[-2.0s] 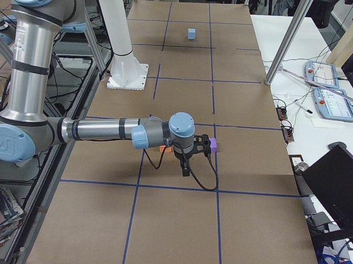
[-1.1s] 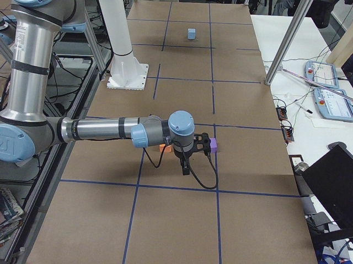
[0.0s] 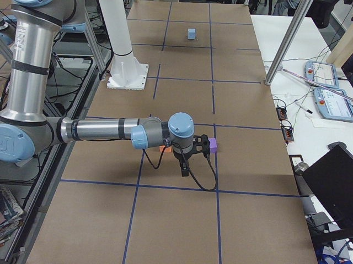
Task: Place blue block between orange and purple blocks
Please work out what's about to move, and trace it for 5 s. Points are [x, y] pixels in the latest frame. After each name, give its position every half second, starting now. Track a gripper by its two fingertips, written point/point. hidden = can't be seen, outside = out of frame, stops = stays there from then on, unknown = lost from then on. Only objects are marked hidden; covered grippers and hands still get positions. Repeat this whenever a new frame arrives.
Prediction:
light blue block: [191, 34] [191, 34] [191, 34] [191, 34] [191, 34] [192, 35] [193, 42] [193, 58] [194, 74] hidden hidden
robot's left gripper: outside outside outside/[188, 3] [194, 13]/[192, 18] [194, 29]/[193, 33] [191, 34]/[190, 39] [196, 39]/[196, 41] [197, 55]/[196, 59] [194, 73]/[194, 77] [193, 76]/[192, 80] [194, 70]/[193, 77]
robot's right gripper: [183, 155]/[185, 173] [183, 155]/[185, 173] [185, 152]/[187, 170] [185, 151]/[188, 169] [185, 151]/[188, 169] [185, 151]/[188, 168] [185, 151]/[188, 169] [185, 151]/[188, 168] [184, 150]/[187, 168] [185, 147]/[187, 164] [193, 124]/[193, 140]

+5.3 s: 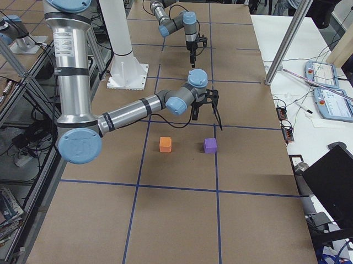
light blue block: hidden hidden [193, 77] [193, 77] [193, 79] [194, 84] [194, 89] [191, 105] [186, 129] [187, 136] [189, 143]
robot's left gripper: [194, 62]/[193, 68] [190, 41]/[188, 45] [188, 34]/[186, 39] stops
robot's right gripper: [196, 103]/[195, 118] [194, 75]/[191, 86] [195, 67]/[192, 76] [193, 70]/[192, 79] [193, 74]/[191, 82] [193, 76]/[193, 82] [196, 79]/[195, 84] [191, 106]/[191, 112] [186, 128]/[185, 134] [187, 139]/[186, 146] [189, 140]/[188, 147]

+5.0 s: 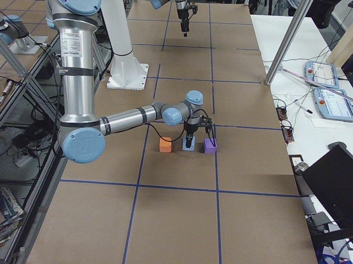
robot's left gripper: [188, 33]/[186, 38] [188, 33]/[186, 37] [192, 26]/[188, 32] [197, 8]/[192, 13] outside outside stops
robot's right gripper: [189, 140]/[188, 147] [193, 134]/[191, 146] [199, 132]/[198, 148] [194, 148]/[195, 167] [192, 150]/[194, 169] [192, 149]/[195, 168] [192, 149]/[194, 168] [191, 149]/[194, 169] [191, 149]/[194, 168] [191, 148]/[193, 167] [190, 146]/[193, 165]

